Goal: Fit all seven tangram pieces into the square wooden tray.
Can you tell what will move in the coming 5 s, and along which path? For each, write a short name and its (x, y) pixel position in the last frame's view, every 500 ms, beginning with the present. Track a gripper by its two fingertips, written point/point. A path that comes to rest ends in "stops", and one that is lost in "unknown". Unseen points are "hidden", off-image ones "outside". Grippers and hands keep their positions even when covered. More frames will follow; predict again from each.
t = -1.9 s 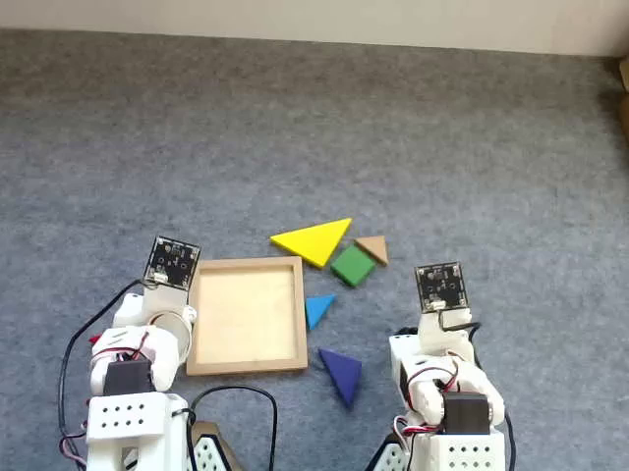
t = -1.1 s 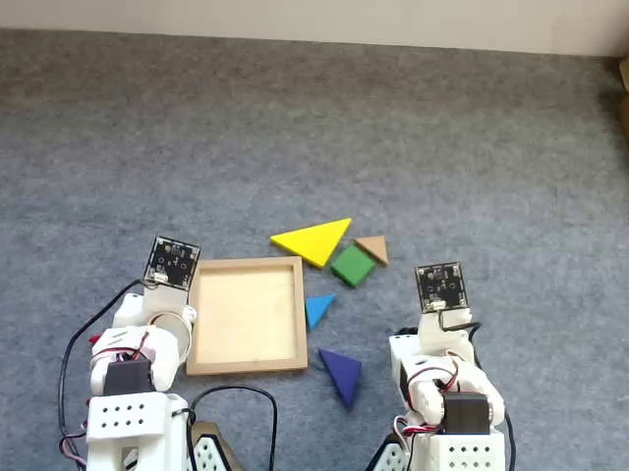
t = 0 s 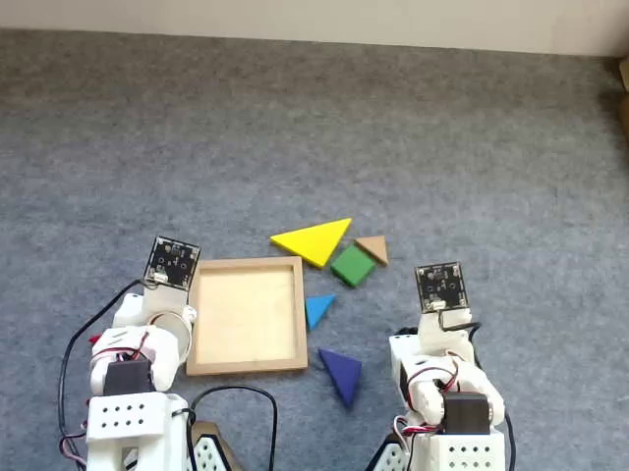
red large triangle: (139, 337) (139, 337) (139, 337) (139, 337) (139, 337) (139, 337) (113, 338) (93, 341) stops
left gripper: (155, 332)/(165, 334) (155, 332)/(165, 334) (141, 327)/(152, 329) (121, 330)/(151, 347) (102, 333)/(150, 365) (98, 330)/(153, 363) (89, 318)/(142, 344) (84, 299)/(120, 314) (64, 334)/(125, 357) (61, 353)/(118, 369) (61, 353)/(120, 369)

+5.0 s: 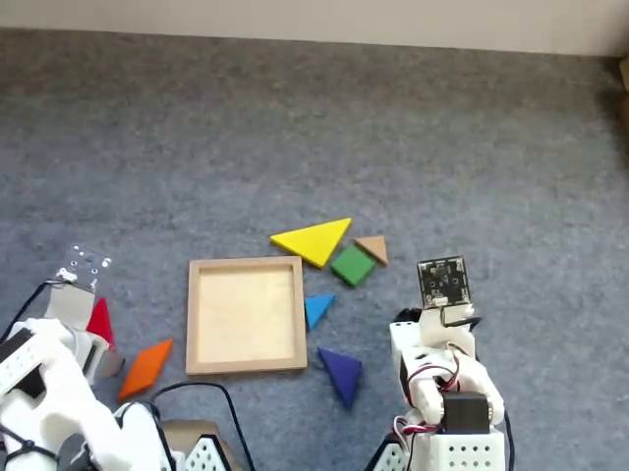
red large triangle: (90, 341) (90, 341) (87, 342) (87, 343) (87, 344) (90, 346) (93, 349) (95, 349) (98, 343) (106, 336) (112, 333)
left gripper: (61, 353)/(120, 369) (69, 351)/(116, 368) (61, 341)/(120, 357) (60, 332)/(119, 350) (59, 322)/(119, 342) (60, 329)/(118, 351) (58, 348)/(117, 373) (57, 359)/(118, 379) (61, 353)/(121, 371) (66, 346)/(124, 366) (84, 329)/(134, 351)

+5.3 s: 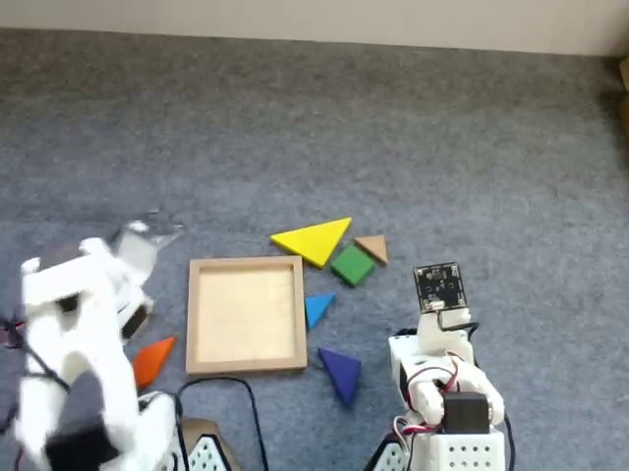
red large triangle: hidden (110, 326) (110, 325) (109, 321) hidden hidden hidden (121, 312) stops
left gripper: (106, 306)/(145, 329) (126, 310)/(172, 330) (97, 311)/(166, 323) (97, 307)/(161, 318) (115, 309)/(169, 326) (133, 312)/(178, 333) (149, 310)/(188, 334) (133, 300)/(188, 317) (105, 303)/(175, 310) (107, 304)/(173, 309) (120, 299)/(177, 305)

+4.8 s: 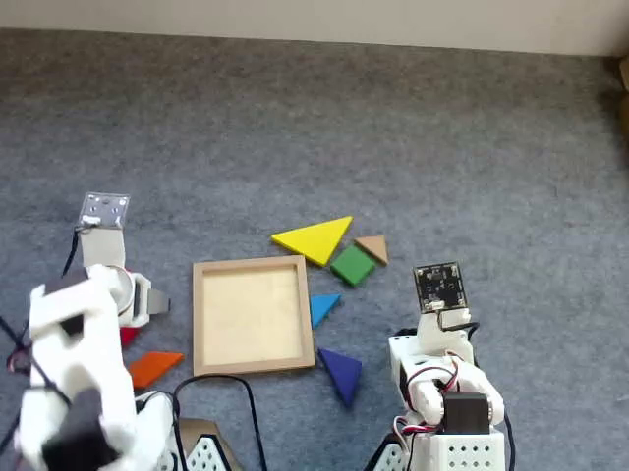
red large triangle: (122, 311) hidden hidden (145, 280) (149, 276) (150, 275) (151, 274) (152, 262) (150, 258) stops
left gripper: (106, 301)/(168, 305) (140, 295)/(191, 305) (173, 289)/(213, 304) (147, 270)/(215, 279) (138, 269)/(208, 284) (133, 263)/(205, 279) (124, 259)/(191, 268) (123, 251)/(187, 256) (128, 247)/(173, 253) (136, 247)/(195, 258) (123, 243)/(181, 251)

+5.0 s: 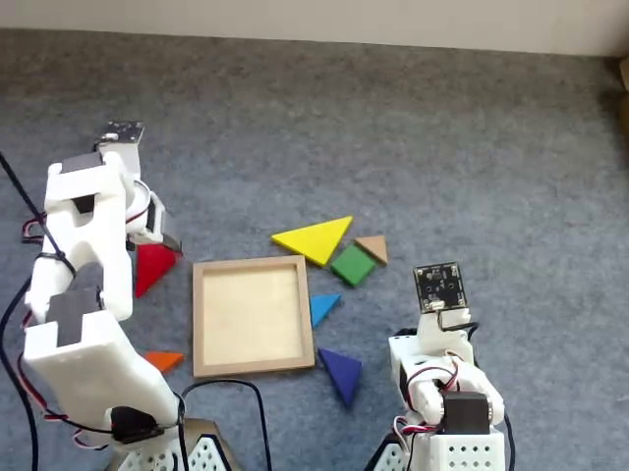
red large triangle: (149, 256) (150, 256) (153, 252) (154, 250) (153, 250) (155, 251) (164, 254) (176, 256) (181, 257) stops
left gripper: (123, 243)/(181, 251) (126, 243)/(185, 257) (140, 234)/(184, 249) (141, 232)/(181, 248) (119, 236)/(167, 254) (117, 240)/(168, 261) (129, 245)/(179, 266) (143, 246)/(187, 266) (155, 242)/(195, 262) (130, 258)/(188, 279) (99, 284)/(160, 292)
right gripper: (429, 359)/(438, 358) (429, 359)/(438, 358) (429, 359)/(438, 358) (429, 359)/(438, 358) (429, 359)/(438, 358) (429, 359)/(438, 358) (429, 359)/(438, 358) (429, 359)/(438, 358) (429, 359)/(438, 358) (429, 359)/(438, 358) (444, 349)/(454, 348)

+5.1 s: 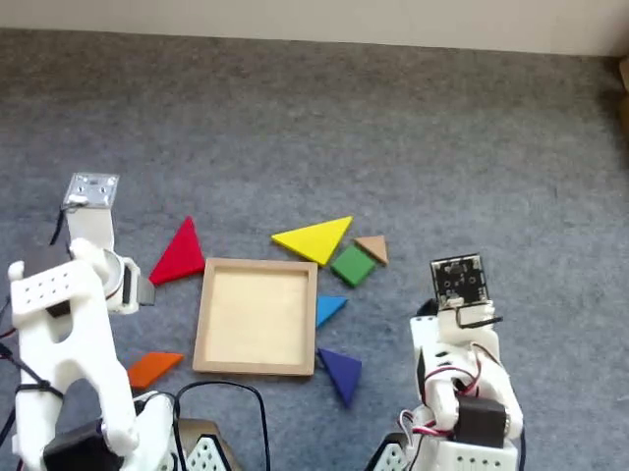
yellow large triangle: (316, 239) (316, 239) (316, 239) (316, 239) (316, 239) (316, 239) (318, 242) (326, 252) (363, 287) (377, 298) (377, 298)
green square: (353, 265) (353, 265) hidden hidden hidden (353, 265) (355, 267) (364, 273) (400, 303) (414, 312) (414, 312)
left gripper: (93, 289)/(153, 294) (98, 299)/(158, 306) stops
right gripper: (448, 346)/(458, 345) (429, 309)/(439, 306) (360, 287)/(371, 283) (316, 261)/(328, 256) (333, 261)/(345, 256) (349, 261)/(363, 255) (341, 254)/(355, 248) (324, 250)/(338, 245) (364, 272)/(378, 267) (405, 287)/(419, 284) (409, 311)/(424, 307)

